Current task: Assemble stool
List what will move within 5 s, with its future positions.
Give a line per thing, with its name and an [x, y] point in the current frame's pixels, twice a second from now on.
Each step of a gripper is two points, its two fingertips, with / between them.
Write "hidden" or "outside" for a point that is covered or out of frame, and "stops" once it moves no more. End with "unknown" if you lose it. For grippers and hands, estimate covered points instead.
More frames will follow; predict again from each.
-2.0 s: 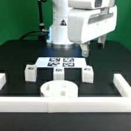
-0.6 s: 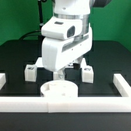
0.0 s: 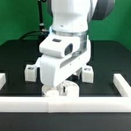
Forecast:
white round stool seat: [60, 92] [61, 92] [57, 92] [62, 92] [83, 92] [97, 92] [105, 92] stops
gripper: [62, 92]/[74, 82] [64, 92]/[72, 85] [67, 88]/[68, 87] [68, 88]/[68, 87] [90, 88]/[90, 87] [109, 88]/[110, 87] [111, 87]/[111, 86] [105, 80]/[113, 71] [85, 72]/[97, 65] [81, 73]/[95, 66] [77, 72]/[99, 71]

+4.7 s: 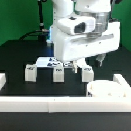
white stool leg with tags: [88, 73] [88, 73] [88, 73] [88, 73] hidden hidden hidden hidden [95, 62] [98, 63] [105, 64]
gripper: [77, 72]/[96, 68] [78, 72]/[100, 71] [76, 71]/[97, 70] [77, 70]/[97, 70] [76, 73]/[96, 73] [80, 75]/[94, 75] [82, 75]/[92, 74] [87, 62]/[97, 61] [90, 69]/[101, 68] [94, 58]/[106, 57] [102, 56]/[114, 54]

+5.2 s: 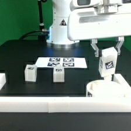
white stool leg with tags: [108, 63] [114, 64] [117, 65] [121, 67] [120, 70] [120, 73] [120, 75] stops
gripper: [102, 56]/[114, 55] [107, 57]/[119, 56] [114, 59]/[124, 58] [116, 59]/[125, 58] [114, 64]/[124, 63] [115, 67]/[124, 66] [113, 66]/[126, 65] [110, 63]/[128, 61] [109, 59]/[127, 57] [112, 59]/[129, 56] [118, 61]/[129, 56]

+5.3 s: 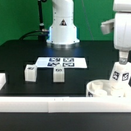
white stool leg with tags: [121, 75] [121, 75] [121, 75] [121, 76] [121, 76] [121, 76] [121, 77] [120, 77] [117, 77] [116, 77] [115, 77]
gripper: [124, 63]/[127, 57] [130, 67]/[120, 59] outside/[115, 64] [128, 70]/[117, 66] [125, 70]/[118, 66] [121, 70]/[122, 66] [117, 69]/[125, 67] [114, 69]/[128, 69] [114, 68]/[126, 70] [116, 68]/[123, 71] [123, 68]/[123, 71]

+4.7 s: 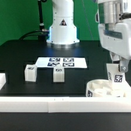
white round stool seat: [105, 91] [104, 90] [103, 90] stops
white stool leg with tags: [116, 77] [114, 77] [112, 76] [112, 76] [112, 76] [112, 76] [112, 76] [112, 76] [112, 76] [112, 76] [113, 76]
gripper: [120, 68]/[123, 71] [124, 67]/[123, 72] [119, 59]/[129, 62] [113, 61]/outside [112, 61]/outside [113, 66]/[130, 61] [112, 67]/[127, 62] [111, 70]/[125, 63] [106, 73]/[120, 66] [109, 72]/[117, 68] [110, 70]/[122, 69]

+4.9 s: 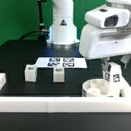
white round stool seat: [101, 90] [104, 91] [105, 90] [105, 91] [104, 88] [103, 90] stops
white stool leg with tags: [112, 76] [117, 77] [119, 77] [121, 78] [122, 80] [120, 79] stops
gripper: [109, 71]/[120, 69] [112, 69]/[126, 70] [116, 68]/[127, 71] [119, 69]/[125, 73] [125, 70]/[124, 74] [126, 68]/[124, 75] [112, 54]/[112, 60] [112, 54]/[112, 60] [80, 58]/[83, 64] [77, 61]/[88, 66] [70, 64]/[90, 67]

